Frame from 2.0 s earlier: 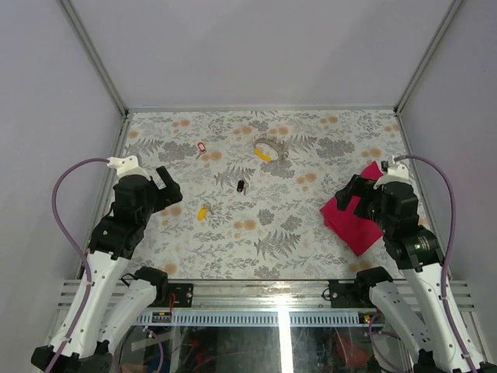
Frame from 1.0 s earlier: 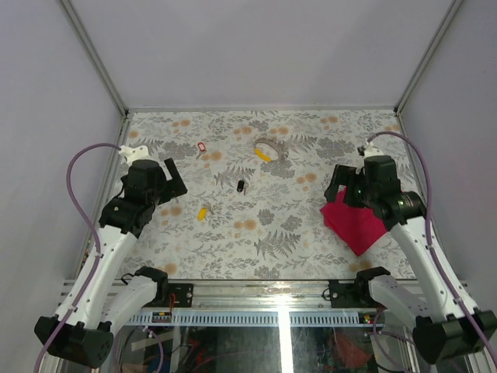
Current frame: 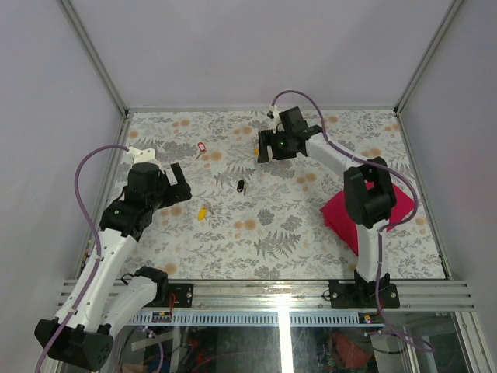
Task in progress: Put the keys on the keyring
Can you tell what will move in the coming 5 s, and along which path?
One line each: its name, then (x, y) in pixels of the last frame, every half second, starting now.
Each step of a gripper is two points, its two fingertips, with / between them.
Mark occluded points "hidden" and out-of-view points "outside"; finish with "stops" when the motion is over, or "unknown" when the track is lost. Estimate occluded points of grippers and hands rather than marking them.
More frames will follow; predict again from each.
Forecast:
large metal keyring with yellow sleeve: (269, 150) (269, 150) (270, 150) (277, 165) (290, 199) (296, 227) stops
robot's right gripper: (259, 161)/(277, 158) (254, 154)/(271, 151) (257, 160)/(274, 157) (264, 173)/(281, 168) (277, 212)/(294, 205) (285, 235)/(304, 228) (286, 216)/(302, 211) (303, 241)/(313, 240) (302, 248)/(310, 248) stops

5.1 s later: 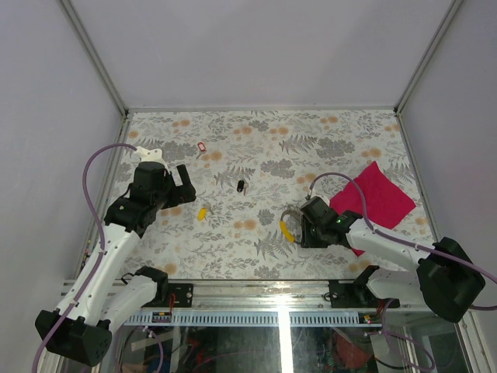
large metal keyring with yellow sleeve: (296, 228) (296, 227) (295, 225) (294, 222) (290, 221) (286, 220) (282, 218) (280, 219) (279, 220) stops
robot's left gripper: (166, 196)/(193, 189) (166, 196)/(194, 189) (167, 195)/(194, 189) (184, 187)/(209, 182) (219, 184)/(242, 190) (256, 202)/(278, 222) (267, 201)/(284, 222) (275, 205)/(287, 221) (279, 205)/(287, 216) (282, 207)/(285, 211) (284, 214)/(284, 214)
robot's right gripper: (302, 245)/(309, 245) (302, 244)/(307, 244) (305, 242)/(305, 242) (299, 227)/(299, 227) (294, 211)/(294, 211) (290, 205)/(290, 205) (289, 206)/(289, 206) (287, 208)/(287, 208) (285, 210)/(285, 210) (285, 210)/(285, 210) (288, 209)/(294, 207)

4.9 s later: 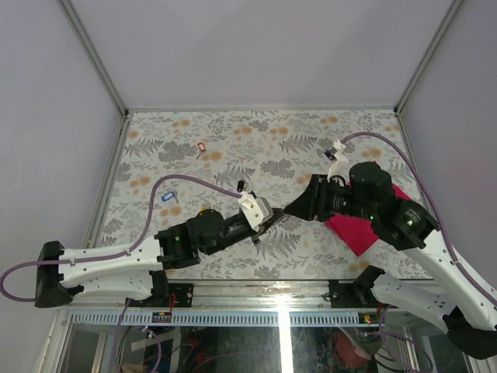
large metal keyring with yellow sleeve: (276, 220) (272, 236) (263, 244) (253, 233) (249, 237) (241, 229) (224, 208) (224, 211) (230, 215) (233, 218) (234, 219)
robot's left gripper: (284, 211)/(284, 212) (280, 225)/(280, 226) (278, 243)/(278, 243) (262, 220)/(263, 221) (261, 230)/(261, 230) (252, 211)/(252, 212) (241, 200)/(241, 201) (238, 206)/(238, 207) (241, 210)/(241, 210) (244, 209)/(244, 210) (245, 210)/(245, 210)
robot's right gripper: (286, 210)/(292, 209) (308, 203)/(313, 196) (305, 206)/(313, 191) (289, 213)/(292, 199) (273, 222)/(273, 210) (275, 217)/(275, 205) (274, 209)/(275, 198) (261, 195)/(262, 185) (254, 201)/(254, 190) (252, 208)/(251, 197) (251, 211)/(249, 200)

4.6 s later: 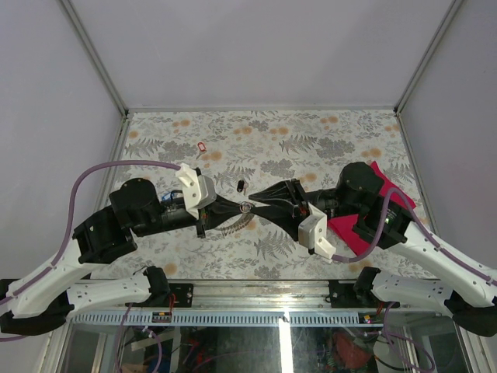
large metal keyring with yellow sleeve: (234, 218) (235, 219) (235, 219) (236, 220) (238, 221) (238, 225) (261, 237) (258, 235) (254, 230) (256, 233) (259, 235)
robot's left gripper: (244, 209)/(244, 210) (245, 210)/(245, 210) (246, 210)/(246, 211) (248, 211)/(248, 211) (249, 212)/(249, 212) (251, 216)/(251, 217) (241, 217)/(243, 225) (249, 222)/(250, 231) (251, 219)/(252, 229) (252, 217)/(253, 227) (258, 220)/(259, 226)
robot's right gripper: (251, 210)/(250, 199) (250, 211)/(249, 200) (250, 209)/(249, 205) (250, 208)/(250, 207) (253, 210)/(253, 210) (256, 215)/(256, 215) (262, 228)/(262, 228) (259, 223)/(259, 223) (258, 216)/(258, 216) stops

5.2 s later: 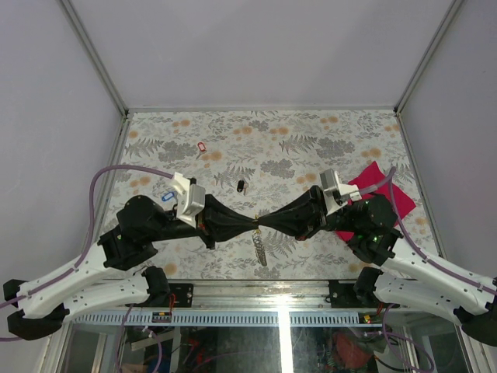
robot's left gripper: (260, 224)/(260, 224) (262, 227)/(262, 227) (258, 233)/(258, 233) (255, 243)/(255, 243) (255, 243)/(255, 243) (255, 243)/(255, 243) (255, 240)/(255, 241) (248, 234)/(249, 239) (254, 225)/(255, 232) (260, 228)/(260, 232) (261, 231)/(261, 231)
robot's right gripper: (259, 220)/(259, 220) (272, 223)/(272, 214) (277, 238)/(278, 228) (262, 241)/(261, 232) (258, 243)/(258, 236) (256, 242)/(256, 237) (256, 238)/(256, 238) (262, 233)/(262, 233) (263, 228)/(263, 228) stops

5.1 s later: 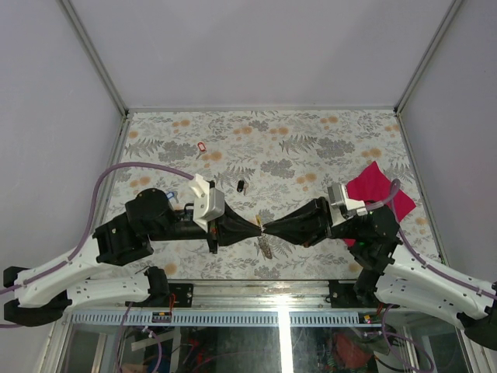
large metal keyring with yellow sleeve: (263, 237) (266, 239) (264, 242) (263, 242) (265, 241) (272, 236) (279, 232) (282, 233) (285, 236) (287, 240) (287, 243)
robot's left gripper: (263, 232)/(263, 233) (266, 235)/(266, 236) (265, 236)/(265, 236) (267, 237)/(267, 237) (267, 234)/(267, 239) (249, 229)/(250, 236) (247, 219)/(251, 223) (227, 195)/(234, 197) (205, 199)/(213, 198) (197, 200)/(205, 199) (199, 204)/(206, 202)
robot's right gripper: (265, 229)/(264, 226) (266, 231)/(265, 227) (269, 235)/(268, 230) (267, 235)/(267, 231) (269, 233)/(269, 233) (281, 232)/(281, 232) (282, 225)/(282, 225) (285, 230)/(285, 230) (293, 230)/(293, 230) (291, 233)/(291, 233) (290, 237)/(290, 237)

